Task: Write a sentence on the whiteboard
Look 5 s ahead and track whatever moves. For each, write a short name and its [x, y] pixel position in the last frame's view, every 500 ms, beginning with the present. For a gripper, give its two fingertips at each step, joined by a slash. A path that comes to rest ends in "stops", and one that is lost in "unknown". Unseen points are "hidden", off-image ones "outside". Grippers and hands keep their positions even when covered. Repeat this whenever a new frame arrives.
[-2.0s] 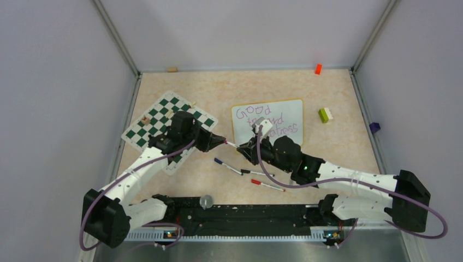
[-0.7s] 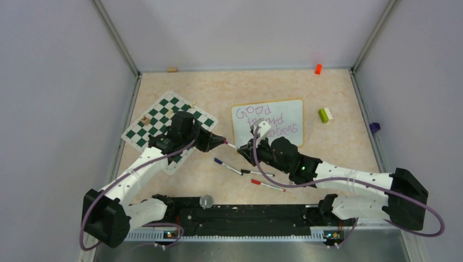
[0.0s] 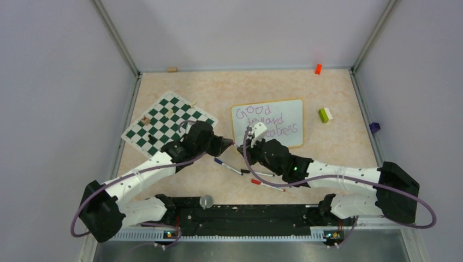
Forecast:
white marker with magenta ink: [244, 149] [246, 150] [248, 156] [260, 163] [273, 170] [282, 175] stops
magenta marker cap: [231, 143] [234, 142] hidden hidden hidden [284, 163] stops
robot's left gripper: [232, 142]/[232, 142] [236, 143]/[236, 143] [241, 160]/[246, 148] [216, 157]/[224, 143] [191, 147]/[208, 141] [169, 145]/[190, 142] [157, 141]/[177, 137] [154, 129]/[174, 124] stops
robot's right gripper: [238, 147]/[240, 146] [241, 147]/[242, 146] [244, 153]/[245, 152] [256, 163]/[259, 162] [266, 151]/[285, 148] [298, 141]/[320, 140] [311, 134]/[333, 138] [306, 127]/[328, 129] [309, 126]/[330, 128] stops

